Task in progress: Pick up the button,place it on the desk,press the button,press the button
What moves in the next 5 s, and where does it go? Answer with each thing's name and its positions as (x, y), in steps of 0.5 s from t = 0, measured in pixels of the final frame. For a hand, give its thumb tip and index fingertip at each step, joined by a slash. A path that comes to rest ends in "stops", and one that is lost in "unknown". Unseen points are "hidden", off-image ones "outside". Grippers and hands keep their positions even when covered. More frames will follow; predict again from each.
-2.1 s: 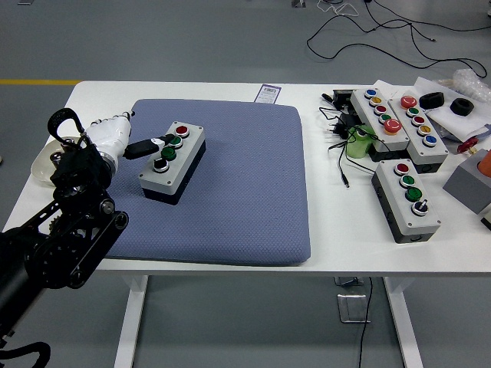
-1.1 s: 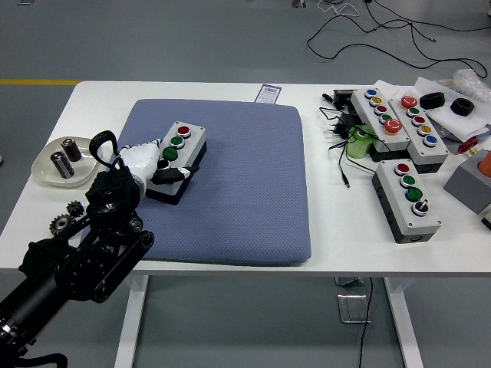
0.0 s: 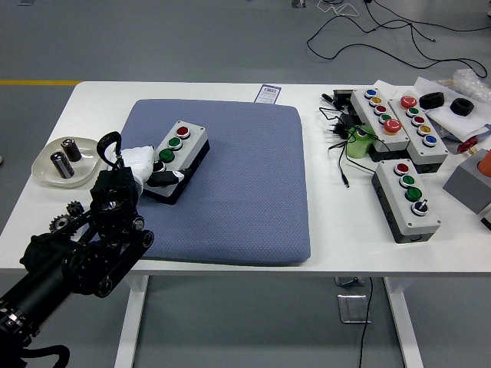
grey push-button box: (174, 162) (168, 156) (184, 162) (213, 183) (217, 197) (204, 196) (191, 190) (186, 187) stops
black and white robot hand: (191, 170)/(155, 152) (182, 160)/(146, 146) (194, 167)/(163, 146) (214, 193)/(197, 161) (211, 210)/(205, 171) (198, 210)/(193, 169) (185, 204)/(179, 164) (178, 202)/(186, 156) (176, 196)/(194, 136) (216, 150)/(205, 122) (214, 149)/(202, 137)

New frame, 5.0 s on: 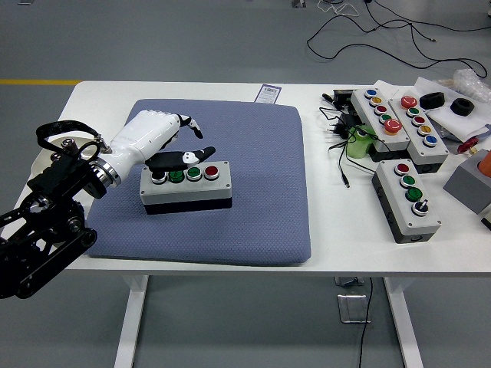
black and white robot hand: (214, 149)/(202, 137) (211, 171)/(200, 156) (209, 182)/(195, 167) (212, 188)/(198, 172) (222, 182)/(209, 165) (227, 185)/(213, 167) (224, 191)/(211, 172) (208, 127)/(196, 111) (87, 48)/(91, 31) (24, 51)/(29, 61) (10, 64)/(25, 78)

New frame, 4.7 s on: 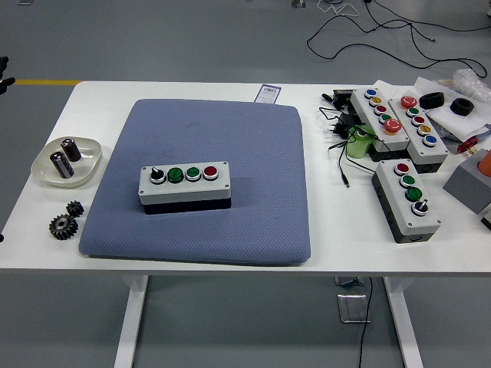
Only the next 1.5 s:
black and white robot hand: (7, 59)/(14, 80) (12, 68)/(32, 76) (29, 74)/(59, 79) (41, 81)/(68, 83)

